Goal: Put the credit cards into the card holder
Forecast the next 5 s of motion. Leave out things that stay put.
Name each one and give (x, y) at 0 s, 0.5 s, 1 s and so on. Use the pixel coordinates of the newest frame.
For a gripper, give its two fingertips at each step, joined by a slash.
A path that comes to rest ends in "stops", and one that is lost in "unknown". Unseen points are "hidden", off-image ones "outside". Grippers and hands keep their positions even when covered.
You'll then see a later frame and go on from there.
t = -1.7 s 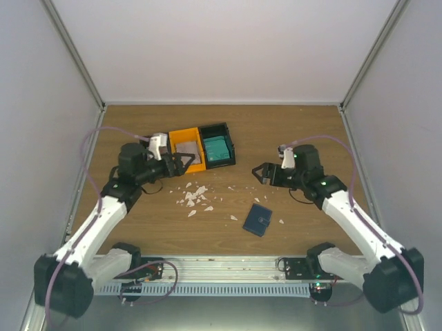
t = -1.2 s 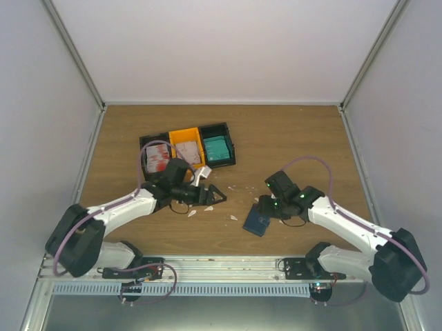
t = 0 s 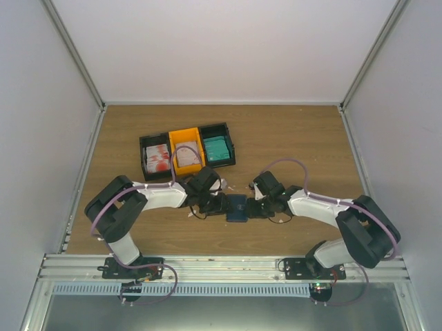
dark blue card holder: (237, 208) (235, 207) (235, 207) (234, 207) (233, 207) (232, 207) (231, 208) (229, 207) (224, 205) (221, 204) (232, 201)
robot's left gripper: (223, 212)/(233, 211) (225, 211)/(231, 209) (227, 209)/(228, 208) (226, 209)/(227, 209) (226, 208)/(227, 207) (226, 206)/(227, 206) (224, 208)/(225, 208) (220, 211)/(225, 210) (202, 194)/(221, 193) (192, 198)/(208, 196) (206, 201)/(218, 200)
robot's right gripper: (243, 213)/(248, 213) (240, 214)/(244, 213) (236, 209)/(250, 206) (233, 205)/(247, 201) (237, 203)/(248, 201) (243, 203)/(254, 202) (241, 207)/(247, 206) (242, 211)/(243, 211) (232, 196)/(233, 196) (231, 195)/(232, 195) (255, 198)/(256, 198)

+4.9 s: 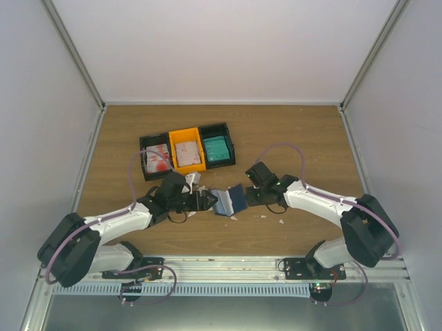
dark blue card holder: (229, 201) (237, 199) (234, 197) (233, 197) (233, 198) (232, 196) (231, 194) (231, 193) (231, 193) stops
robot's left gripper: (204, 200)/(217, 199) (211, 195)/(220, 194) (221, 188)/(228, 188) (220, 198)/(226, 197) (234, 191)/(240, 192) (235, 196)/(241, 196) (226, 199)/(233, 199) (215, 194)/(225, 194) (213, 198)/(221, 198) (216, 200)/(222, 200) (218, 201)/(222, 201)
robot's right gripper: (253, 197)/(253, 196) (255, 198)/(256, 198) (244, 190)/(245, 189) (246, 193)/(246, 193) (244, 193)/(245, 192) (245, 193)/(246, 193) (248, 195)/(248, 195) (250, 198)/(251, 198) (252, 196)/(252, 196) (245, 179)/(253, 178) (233, 186)/(238, 185)

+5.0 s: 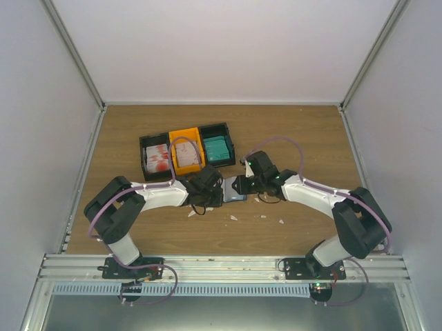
dark blue card holder: (232, 190) (232, 190) (230, 189) (226, 188) (222, 186) (220, 185) (221, 193) (224, 202) stops
robot's left gripper: (218, 201)/(222, 201) (218, 201)/(222, 201) (218, 204)/(221, 203) (216, 205)/(218, 205) (211, 205)/(213, 204) (202, 198)/(204, 197) (198, 190)/(201, 189) (212, 194)/(215, 194) (213, 198)/(216, 198) (210, 204)/(212, 203) (209, 209)/(211, 208)
robot's right gripper: (233, 186)/(238, 185) (228, 191)/(238, 190) (221, 194)/(229, 195) (215, 186)/(222, 187) (207, 183)/(217, 183) (205, 184)/(216, 184) (207, 200)/(218, 197) (214, 205)/(220, 203) (218, 204)/(221, 204) (221, 199)/(229, 196) (219, 201)/(234, 197)

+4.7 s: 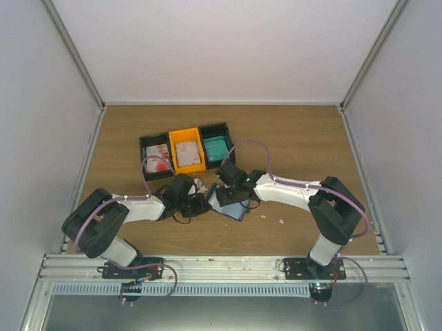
black and orange three-bin tray: (187, 151) (187, 151) (187, 151) (187, 151) (187, 151) (187, 151) (187, 151) (187, 151) (189, 152) (194, 153) (199, 155)
red and white credit card: (158, 159) (158, 159) (158, 159) (158, 159) (158, 159) (158, 159) hidden hidden hidden hidden (181, 181)
robot's left gripper: (209, 208)/(211, 208) (205, 206)/(209, 204) (198, 198)/(207, 196) (206, 201)/(212, 199) (210, 200)/(211, 200) (204, 209)/(210, 207) (197, 160)/(207, 160) (177, 153)/(187, 153) (165, 166)/(170, 165) (166, 169)/(173, 168) (184, 176)/(191, 176)
robot's right gripper: (218, 199)/(232, 195) (217, 197)/(231, 194) (223, 201)/(234, 192) (224, 198)/(235, 191) (220, 191)/(232, 187) (218, 197)/(227, 194) (216, 200)/(225, 196) (215, 205)/(224, 202) (215, 212)/(224, 210) stops

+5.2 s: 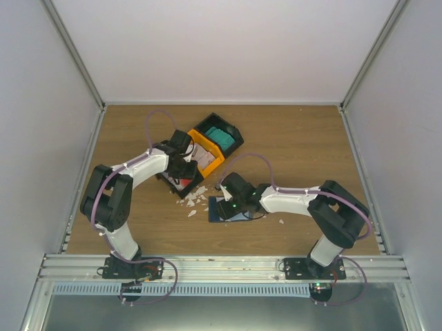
red and white credit card: (181, 181) (181, 181) (181, 181) (181, 181) (182, 181) (182, 181) (183, 182) (185, 184) (189, 185) hidden hidden
robot's left gripper: (188, 175)/(195, 176) (181, 177)/(192, 179) (178, 176)/(191, 179) (180, 178)/(188, 179) (181, 178)/(189, 179) (178, 176)/(190, 178) (182, 178)/(189, 179) (185, 180)/(190, 181) (189, 185)/(194, 186) (194, 190)/(200, 191) (195, 190)/(203, 192)

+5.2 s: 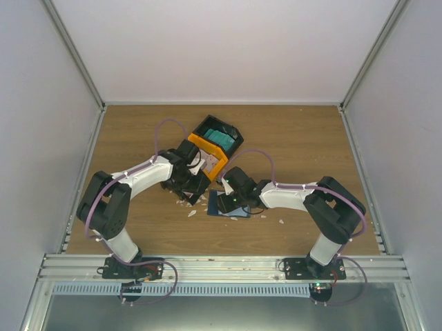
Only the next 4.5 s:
dark blue card holder: (229, 203) (229, 203) (228, 203) (228, 203) (232, 205) (237, 205) stops
red and white credit card: hidden hidden hidden hidden (191, 187) (189, 183) (188, 181) (194, 160) (199, 151) (202, 144)
robot's left gripper: (195, 190)/(205, 192) (196, 191)/(203, 193) (197, 191)/(203, 192) (197, 190)/(202, 191) (196, 188)/(197, 188) (191, 180)/(193, 180) (189, 179)/(190, 179) (190, 156)/(191, 156) (196, 150)/(197, 150) (189, 146)/(193, 147)
robot's right gripper: (215, 206)/(223, 203) (215, 206)/(223, 203) (215, 206)/(223, 202) (214, 205)/(222, 202) (217, 207)/(226, 203) (220, 197)/(232, 193) (213, 187)/(225, 184) (205, 167)/(214, 163) (201, 160)/(203, 157) (203, 153)/(203, 153)

